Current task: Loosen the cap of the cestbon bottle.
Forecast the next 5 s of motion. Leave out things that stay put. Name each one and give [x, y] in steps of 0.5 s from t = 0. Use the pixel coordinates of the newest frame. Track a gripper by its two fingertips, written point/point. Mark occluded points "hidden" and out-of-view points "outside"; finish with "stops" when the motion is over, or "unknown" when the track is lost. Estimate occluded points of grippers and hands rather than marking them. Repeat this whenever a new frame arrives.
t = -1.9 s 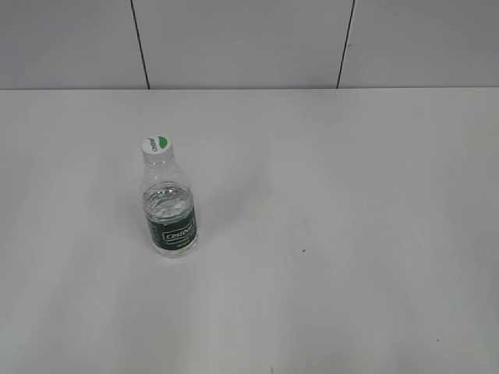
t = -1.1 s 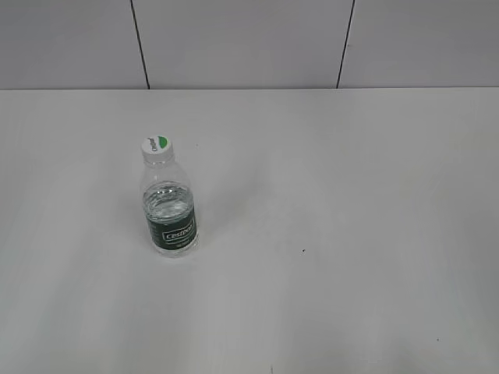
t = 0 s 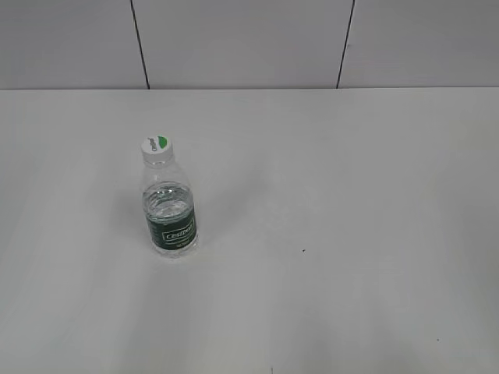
robot's left gripper: outside outside outside outside [63, 177]/[89, 193] [121, 195]/[137, 220] [140, 194]/[154, 224] [176, 186]/[188, 218] [179, 200]/[191, 231] [182, 200]/[191, 223] [193, 199]/[201, 224]

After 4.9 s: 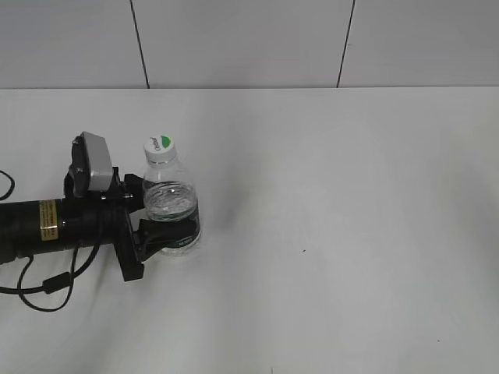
clear water bottle with green label: [171, 199] [201, 202] stops
white and green bottle cap: [160, 147] [196, 148] stops
robot's left gripper: [187, 199]/[195, 223] [215, 201]/[223, 225] stops
robot's right gripper: outside [428, 78]/[462, 61] [284, 75]/[315, 57] [209, 126]/[239, 103] [181, 130]/[219, 115] [174, 139]/[216, 131] [178, 146]/[215, 138] [172, 141]/[209, 133] [171, 133]/[204, 126] [172, 140]/[204, 132] [173, 143]/[205, 135]

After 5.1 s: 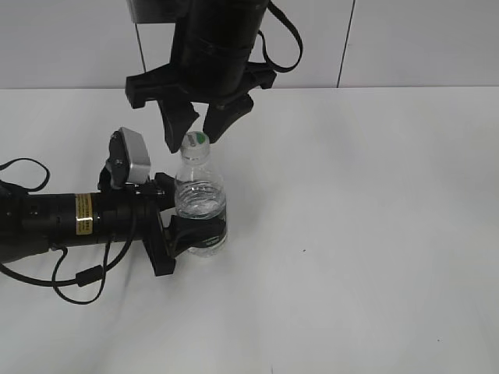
white and green bottle cap: [195, 144] [195, 144] [196, 144] [196, 144] [195, 140] [200, 115] [220, 88] [289, 51] [359, 56] [378, 144] [379, 189]
robot's left gripper: [214, 202]/[223, 225] [214, 202]/[223, 225] [214, 202]/[223, 224] [213, 202]/[222, 225] [212, 202]/[222, 224] [212, 201]/[222, 223] [212, 202]/[222, 224] [213, 202]/[222, 224] [213, 202]/[222, 224] [213, 202]/[222, 224] [209, 191]/[220, 211]
robot's right gripper: [173, 143]/[205, 135] [175, 149]/[207, 141] [180, 148]/[204, 141] [192, 155]/[192, 135] [207, 149]/[191, 130] [210, 145]/[192, 127] [210, 103]/[201, 80] [263, 57]/[282, 43] [364, 56]/[385, 51] [379, 156]/[398, 152] [364, 200]/[382, 197]

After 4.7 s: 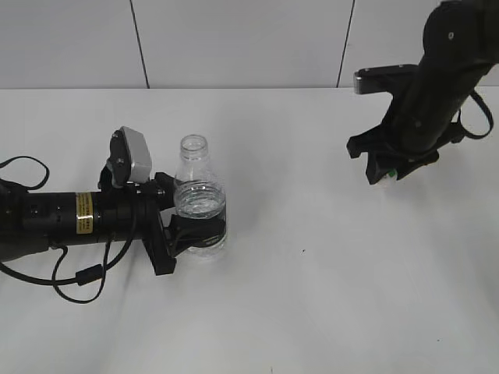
clear water bottle with green label: [200, 199] [195, 189] [191, 182] [192, 183] [192, 184] stops
white and green bottle cap: [385, 175] [376, 197] [370, 214] stops
robot's left gripper: [213, 202]/[222, 224] [205, 184]/[218, 202] [204, 183]/[217, 201] [203, 186]/[220, 213] [168, 189]/[181, 217] [121, 168]/[135, 195] [60, 132]/[91, 144] outside/[28, 170] outside outside outside
robot's right gripper: [374, 179]/[393, 175] [362, 211]/[380, 208] [350, 219]/[387, 212] [351, 212]/[388, 205] [351, 206]/[387, 200] [351, 206]/[387, 200] [345, 153]/[380, 145] [386, 112]/[424, 95] [398, 110]/[440, 96] [407, 61]/[452, 53] [477, 51]/outside

